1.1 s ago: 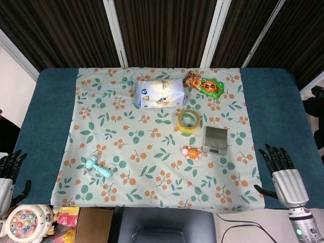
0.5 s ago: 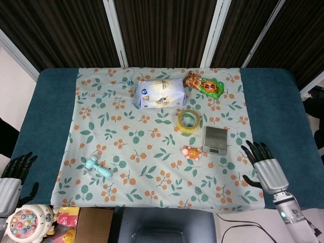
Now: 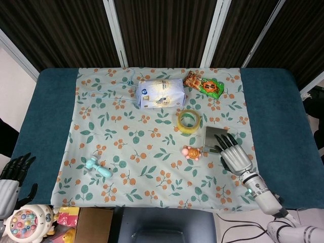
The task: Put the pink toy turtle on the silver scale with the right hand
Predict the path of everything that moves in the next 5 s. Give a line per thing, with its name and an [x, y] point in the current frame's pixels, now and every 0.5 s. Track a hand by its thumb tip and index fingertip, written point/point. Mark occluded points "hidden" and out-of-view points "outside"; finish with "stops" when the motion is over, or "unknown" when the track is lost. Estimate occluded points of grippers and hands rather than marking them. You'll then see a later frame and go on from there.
pink toy turtle with orange shell: [191, 153] [191, 153] [191, 153] [191, 153] [191, 153] [191, 153] [192, 153] [194, 153] [202, 147] [218, 135] [218, 134]
left robot hand: [35, 184]/[35, 157] [34, 184]/[33, 157] [33, 184]/[33, 157] [33, 184]/[32, 157] [32, 184]/[31, 157] [33, 184]/[32, 157] [31, 184]/[29, 157] [29, 185]/[27, 158] stops
right robot hand: [222, 158]/[215, 146] [215, 156]/[209, 146] [211, 156]/[206, 147] [210, 156]/[205, 147] [212, 156]/[207, 145] [208, 161]/[201, 140] [195, 162]/[188, 144] [194, 160]/[189, 144] [200, 153]/[196, 138] [217, 142]/[214, 123] [224, 146]/[221, 119]

